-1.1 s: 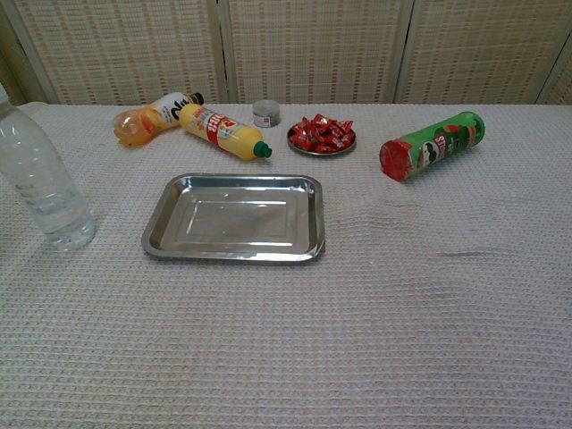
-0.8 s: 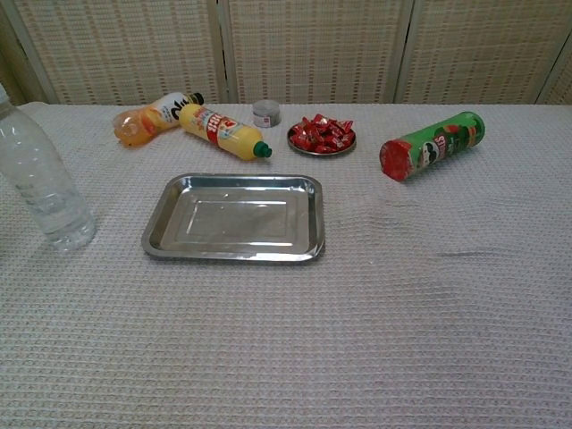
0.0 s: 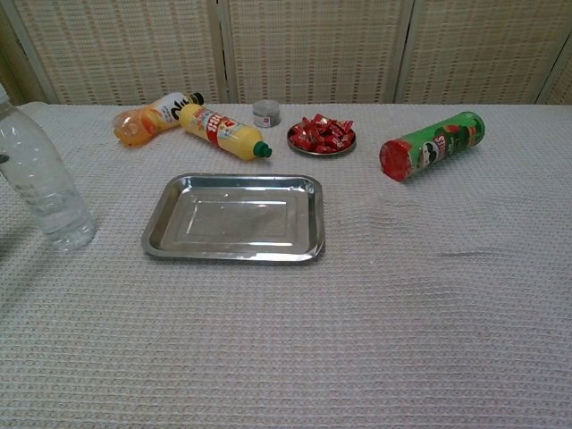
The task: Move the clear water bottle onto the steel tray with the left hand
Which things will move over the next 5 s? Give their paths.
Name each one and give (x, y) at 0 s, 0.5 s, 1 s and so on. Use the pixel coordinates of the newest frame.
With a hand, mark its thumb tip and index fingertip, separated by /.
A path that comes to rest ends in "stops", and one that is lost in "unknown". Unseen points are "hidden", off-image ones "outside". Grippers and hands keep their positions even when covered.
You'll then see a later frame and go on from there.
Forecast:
clear water bottle: (41, 175) (41, 175) (53, 167) (51, 169) (13, 124) (68, 120) (25, 52) (34, 97) (69, 134) (154, 120) (209, 154)
left robot hand: (0, 213)/(8, 157) (39, 204)/(37, 149) (63, 195)/(59, 143) (61, 198)/(70, 163) (23, 149)/(29, 111) (86, 159)/(97, 114) (38, 84)/(46, 38) (52, 133)/(61, 90) (84, 170)/(94, 131) (166, 159)/(173, 116) (216, 189)/(221, 146)

